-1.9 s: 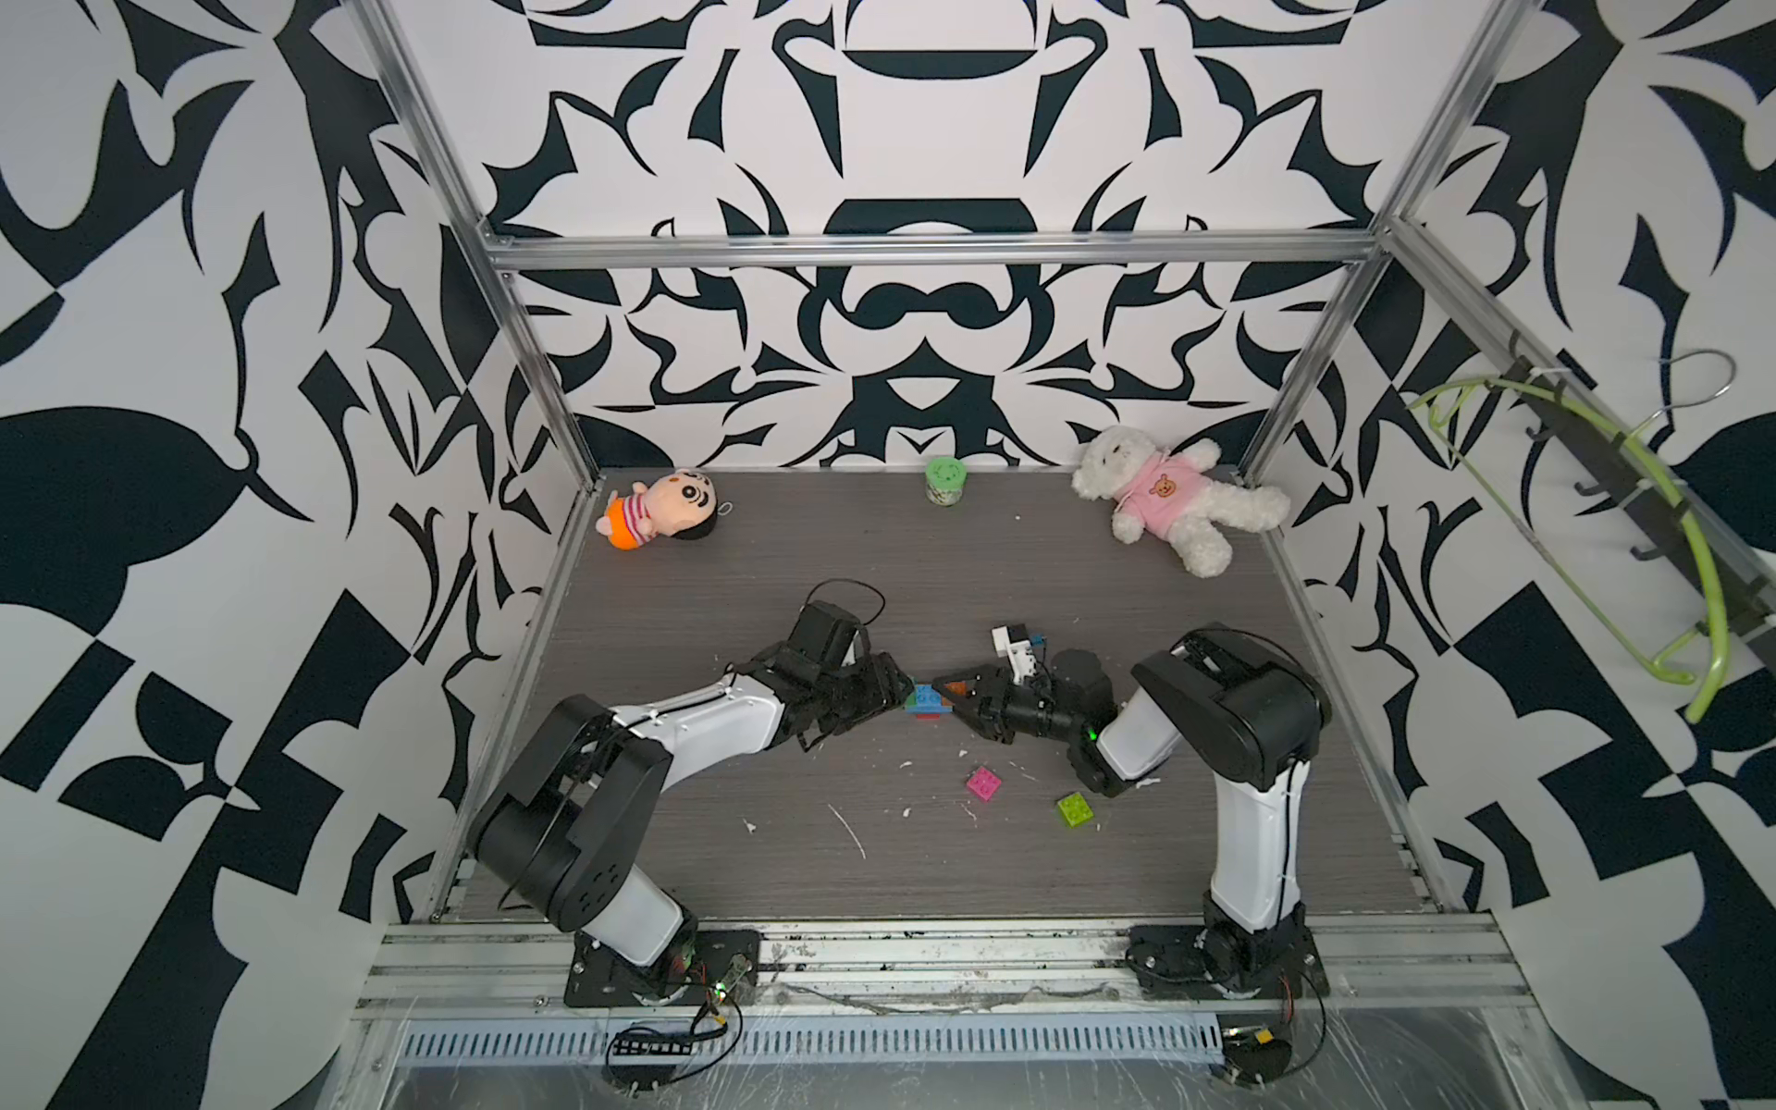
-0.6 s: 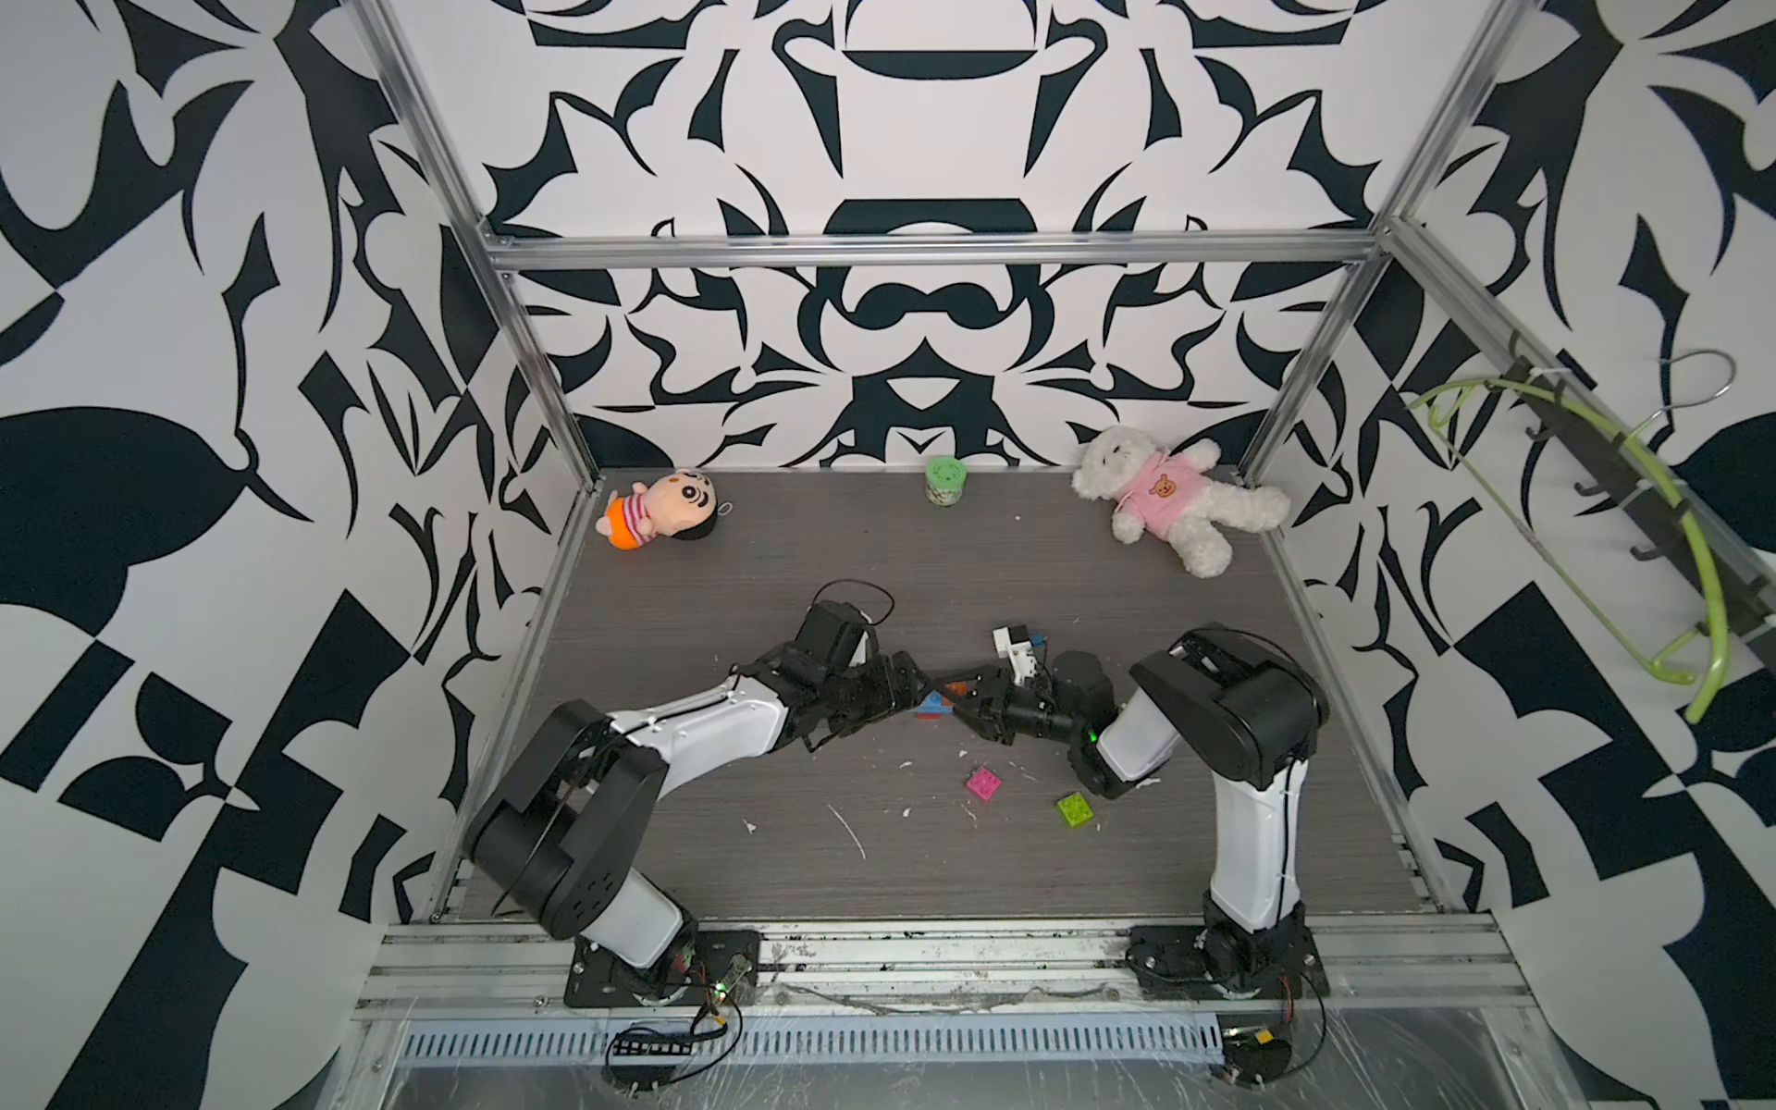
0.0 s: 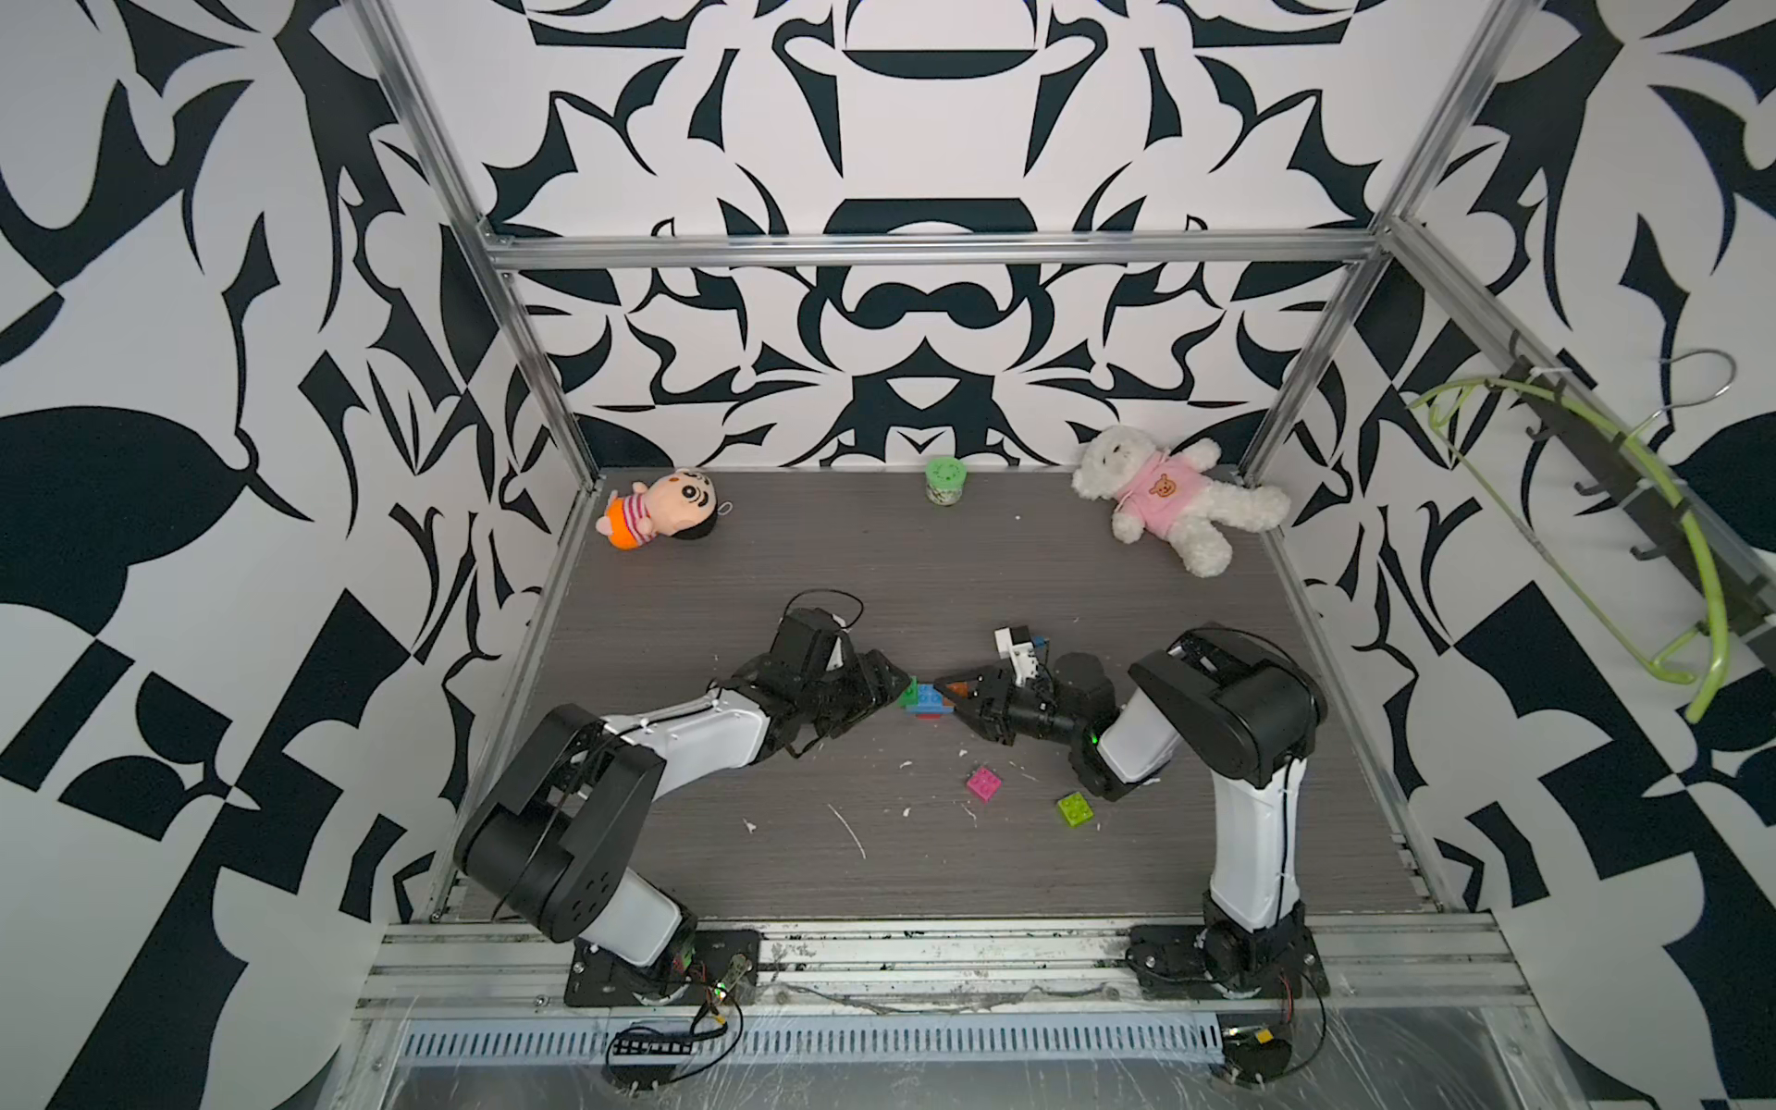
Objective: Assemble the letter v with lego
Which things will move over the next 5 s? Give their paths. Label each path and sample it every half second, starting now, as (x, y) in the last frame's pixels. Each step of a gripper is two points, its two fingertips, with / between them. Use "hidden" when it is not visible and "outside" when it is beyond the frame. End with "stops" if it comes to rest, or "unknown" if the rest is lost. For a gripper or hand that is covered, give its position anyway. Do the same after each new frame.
left gripper: (905, 697)/(905, 674) (909, 695)/(908, 673) (913, 694)/(910, 672) (913, 694)/(910, 672) (915, 694)/(912, 672) (909, 694)/(904, 663) (984, 777)/(1004, 744) (1002, 825)/(1032, 788) (995, 820)/(1023, 781) (993, 813)/(1021, 777) (980, 817)/(1005, 777)

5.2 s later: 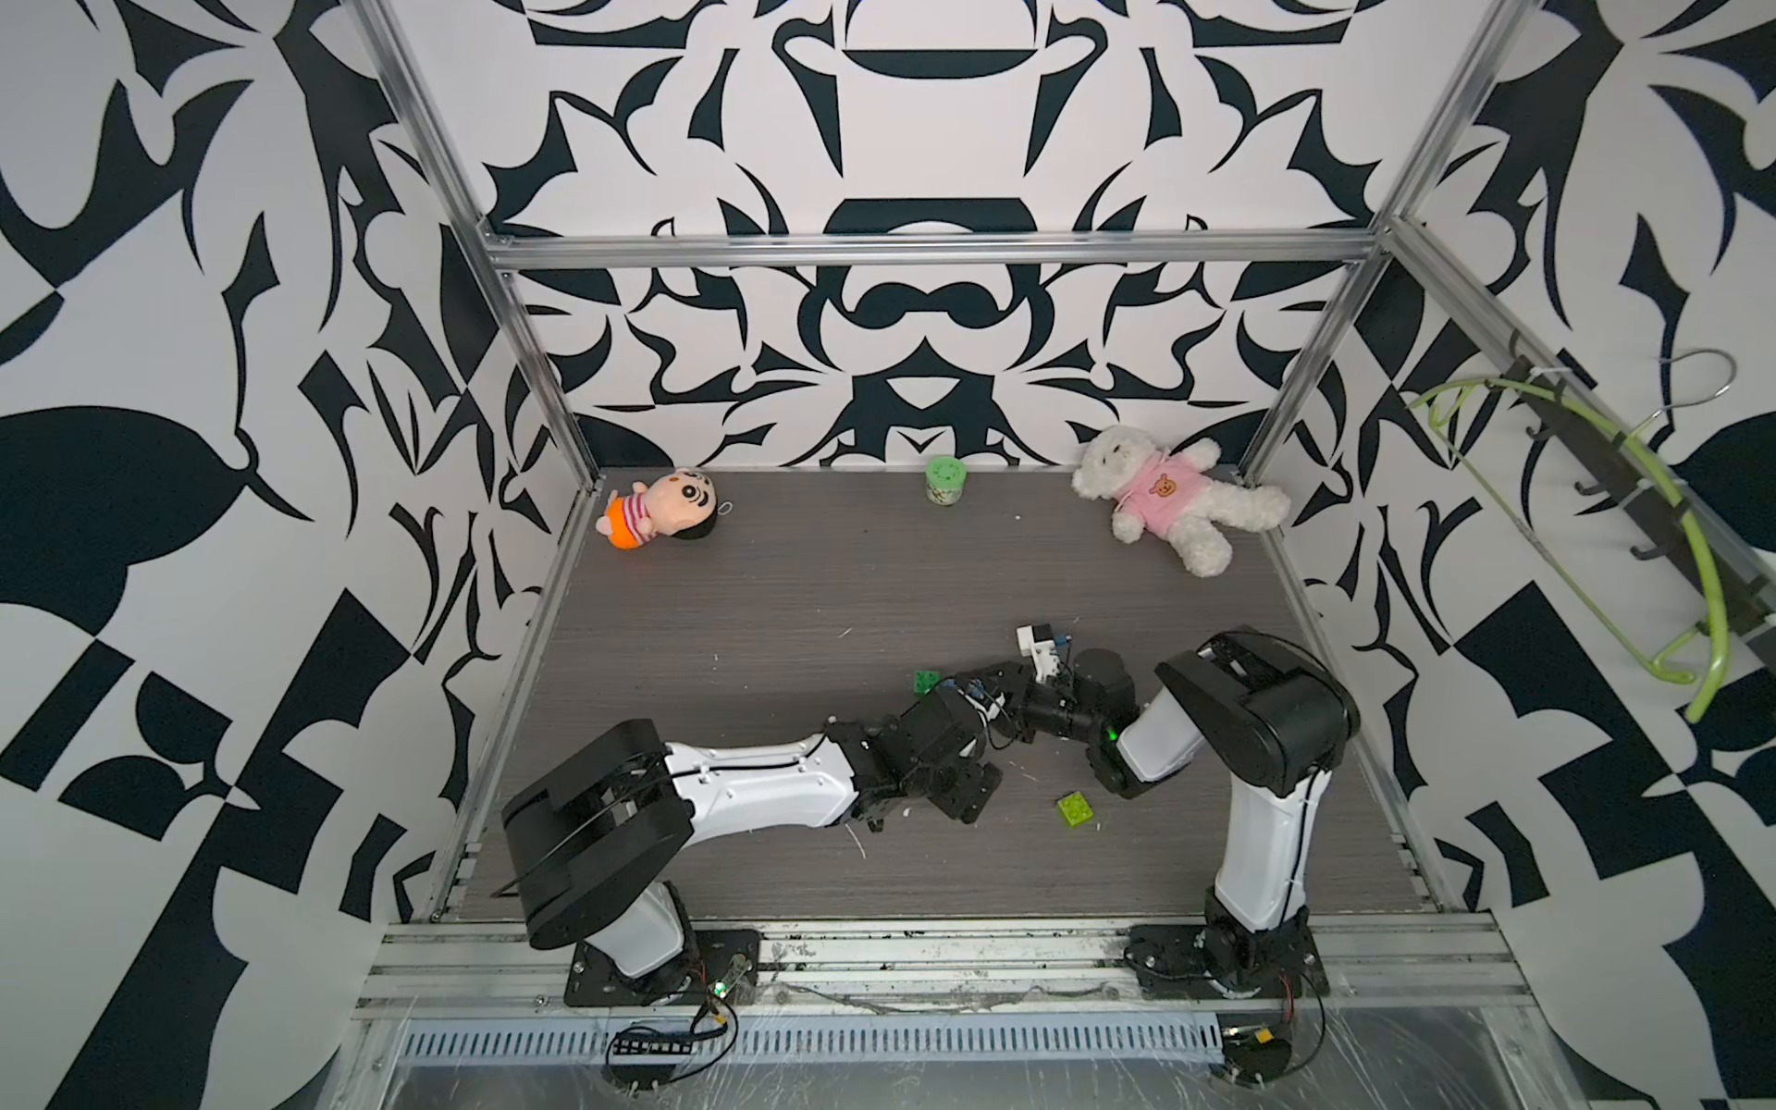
pink lego brick: hidden hidden hidden (935, 714) (923, 678) stops
left gripper: (974, 819)/(999, 777) (974, 830)/(1002, 791) (966, 832)/(991, 794) (936, 731)/(937, 709) (927, 692)/(921, 669) (933, 693)/(931, 668) stops

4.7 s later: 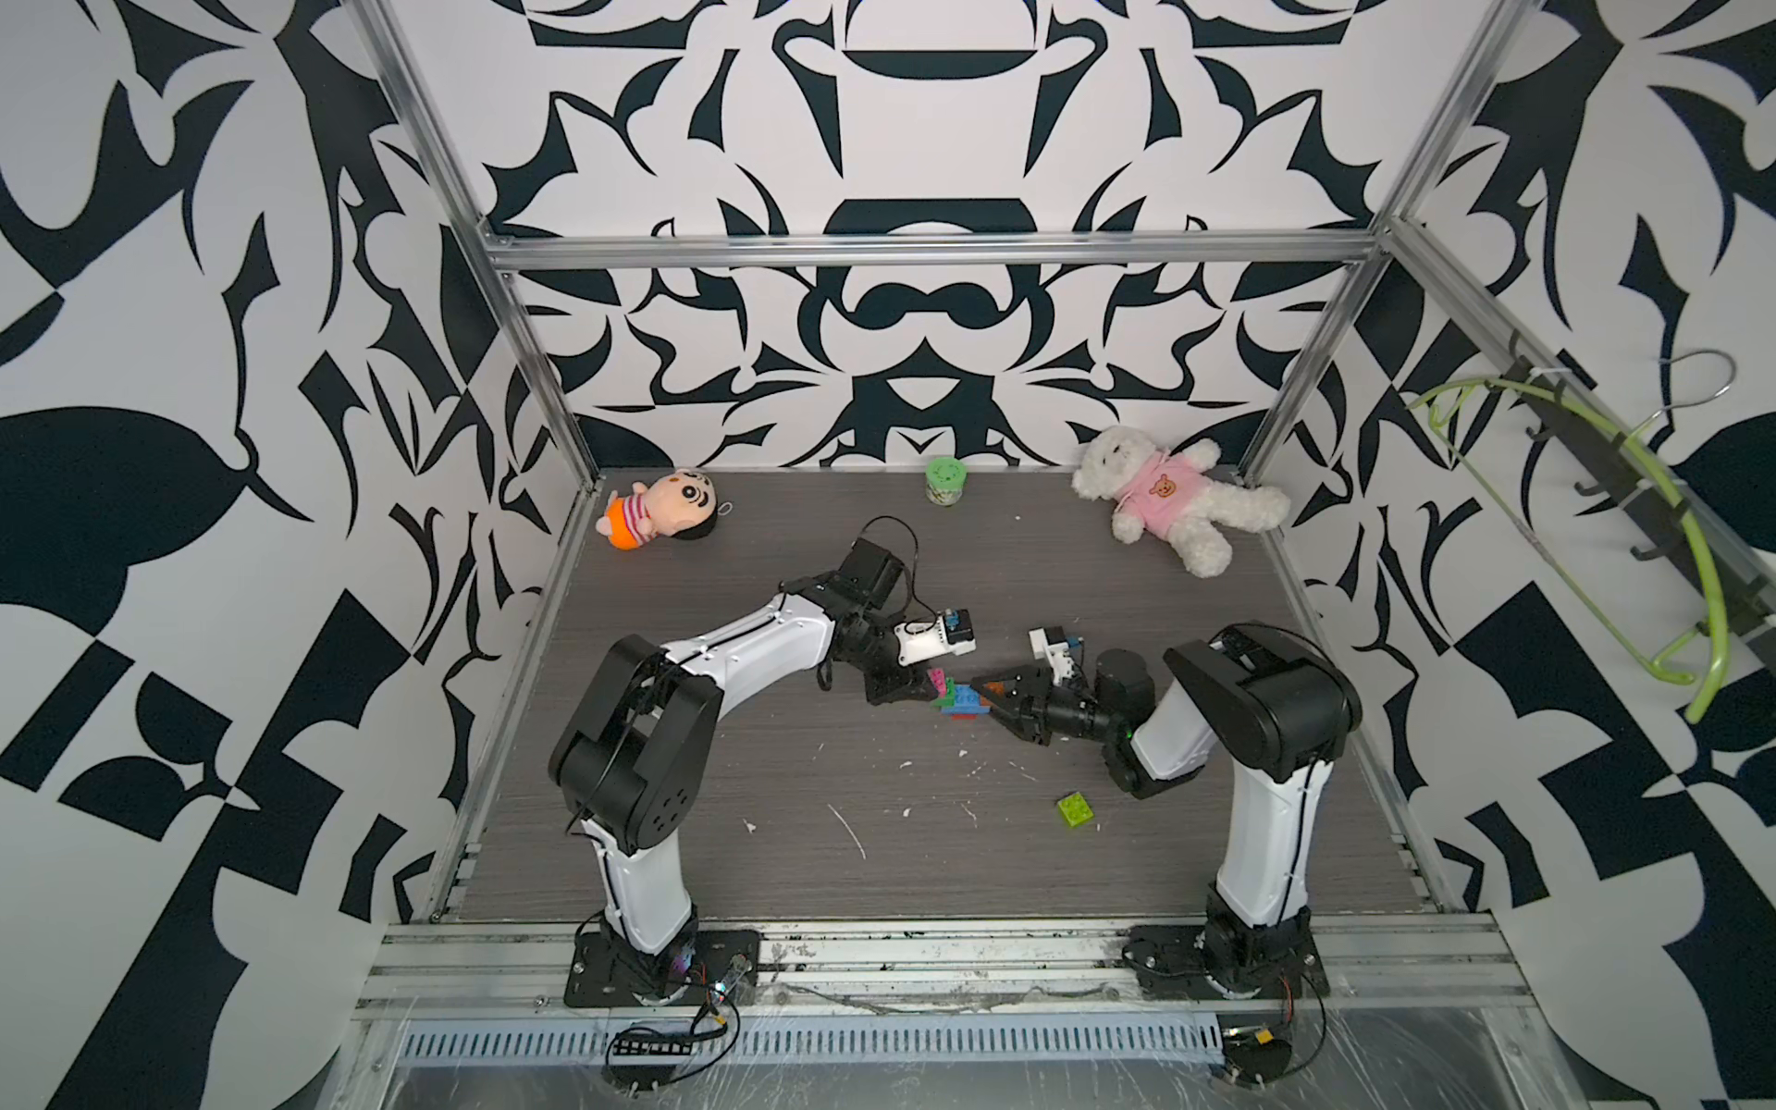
pink lego brick: (935, 680) (938, 680) (941, 677) (941, 677) (944, 674) (947, 673) (949, 672) (869, 711) (821, 735) stops
left gripper: (935, 694)/(935, 669) (941, 694)/(941, 669) (941, 691)/(941, 666) (941, 690)/(941, 665) (944, 688)/(944, 663) (947, 687)/(947, 662) (949, 685)/(949, 660) (944, 696)/(942, 674) (906, 708)/(927, 680) (855, 703)/(881, 661) (840, 711)/(843, 661)

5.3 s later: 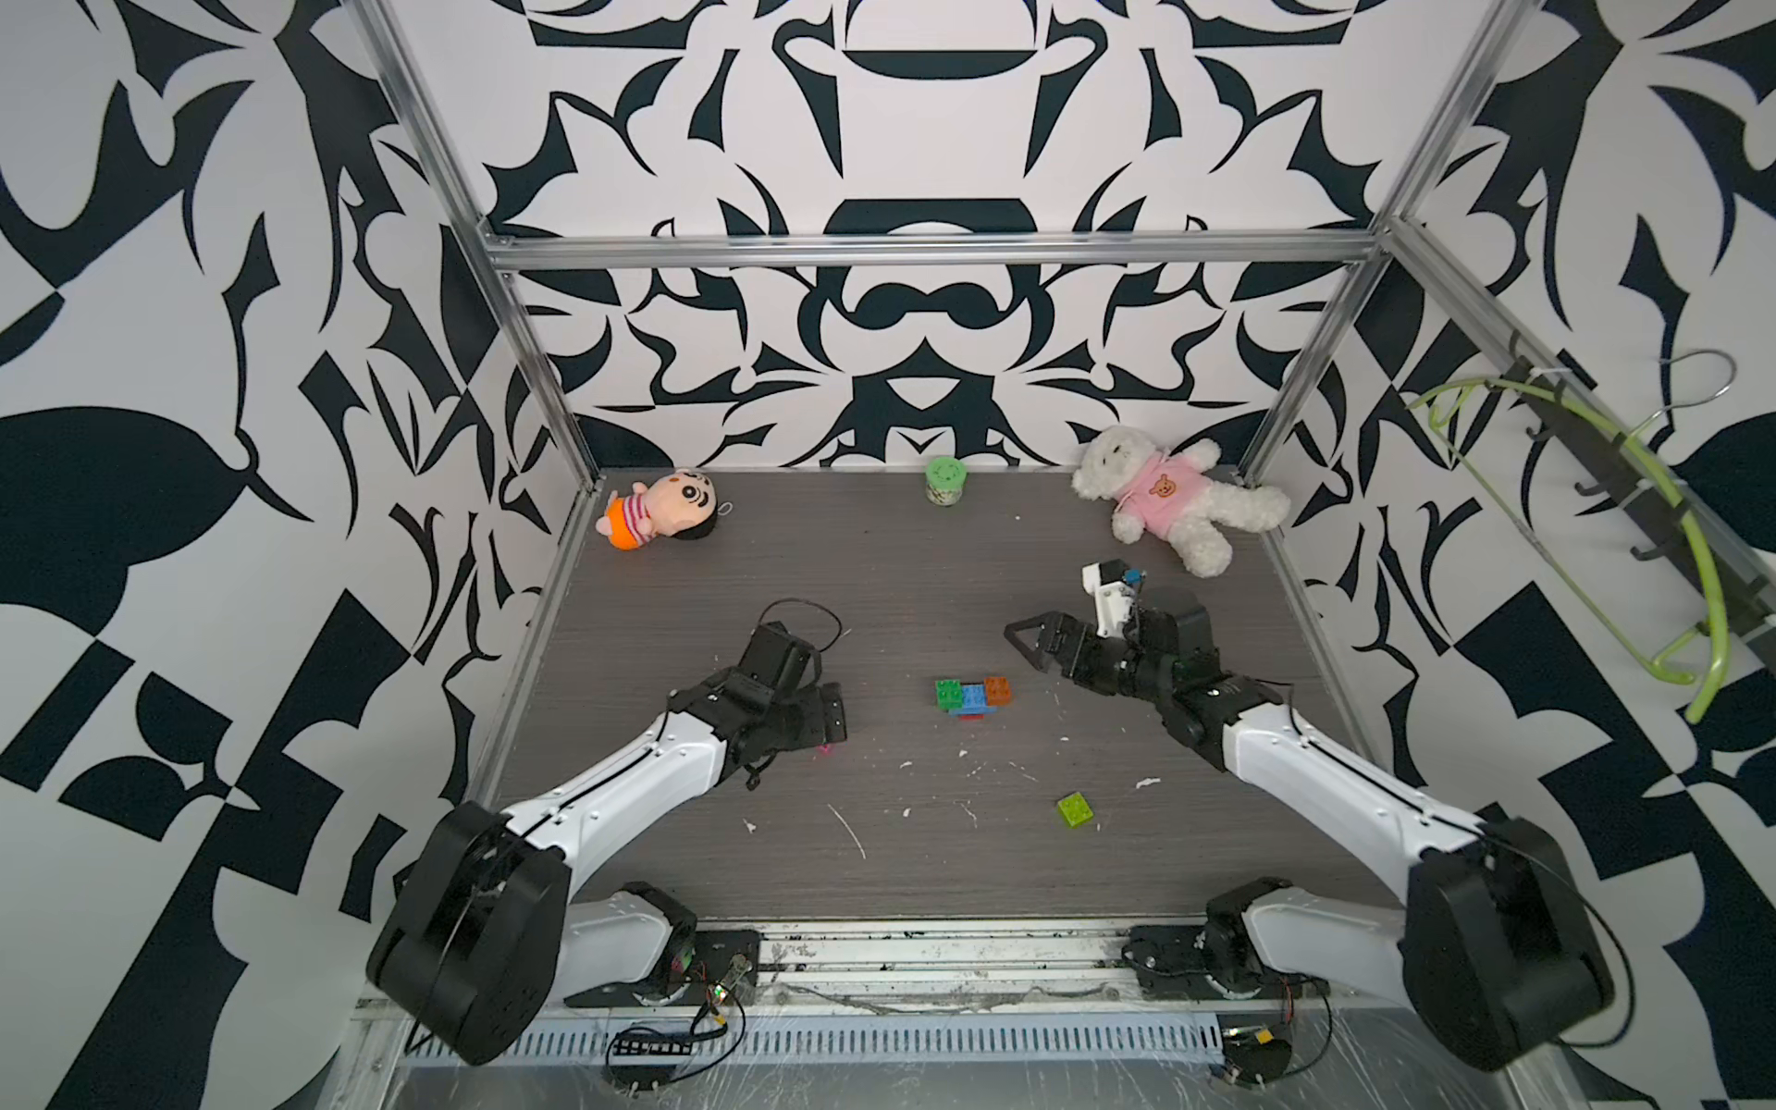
pink lego brick: (821, 735) hidden hidden (916, 647) (941, 642) (946, 639) (946, 635) (999, 638) (1052, 613) (1066, 588) (1071, 586)
left gripper: (844, 738)/(838, 688) (855, 752)/(860, 710) (887, 702)/(891, 672) (919, 652)/(921, 633) (939, 650)/(940, 630) (943, 645)/(943, 625) (932, 649)/(943, 616) (919, 702)/(943, 658) (913, 777)/(946, 738) (919, 713)/(938, 680) (938, 716)/(955, 680)
right gripper: (1038, 666)/(1007, 630) (1085, 669)/(1055, 635) (1024, 694)/(1014, 644) (963, 719)/(974, 652) (956, 672)/(965, 613) (944, 657)/(952, 612) (941, 652)/(952, 619) (996, 655)/(1002, 627) (1052, 630)/(1057, 602) (1063, 605)/(1074, 577) (1068, 602)/(1079, 574)

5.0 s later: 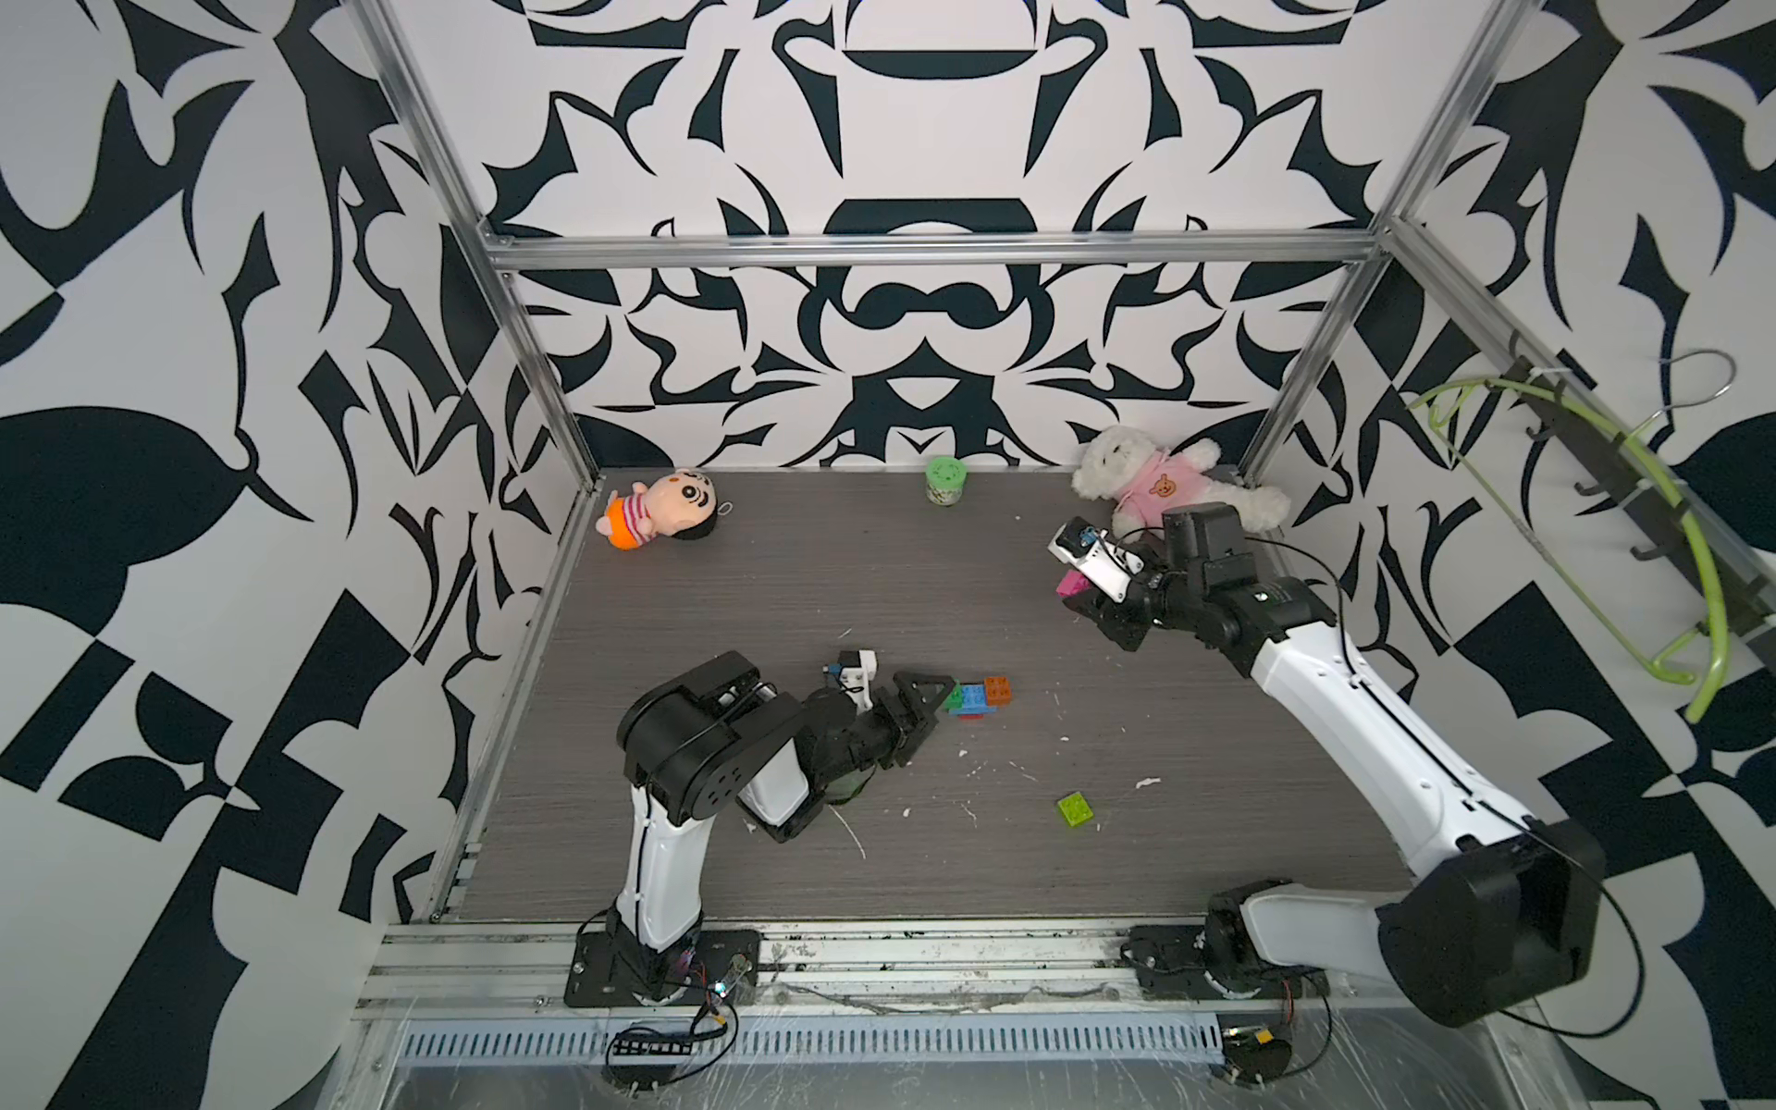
dark green lego brick: (949, 694) (949, 694) (955, 692) (959, 688) (960, 685) (960, 685) (916, 672) stops
pink lego brick: (1071, 586) (1071, 588) (1071, 592) (1071, 594) (1069, 599) (1066, 608) (1010, 660) (988, 674) stops
right gripper: (1068, 602)/(1079, 574) (1068, 605)/(1079, 577) (1068, 609)/(1079, 581) (1068, 610)/(1079, 583) (1066, 616)/(1077, 588) (1063, 624)/(1074, 597) (1005, 674)/(1016, 649) (985, 688)/(988, 660) stops

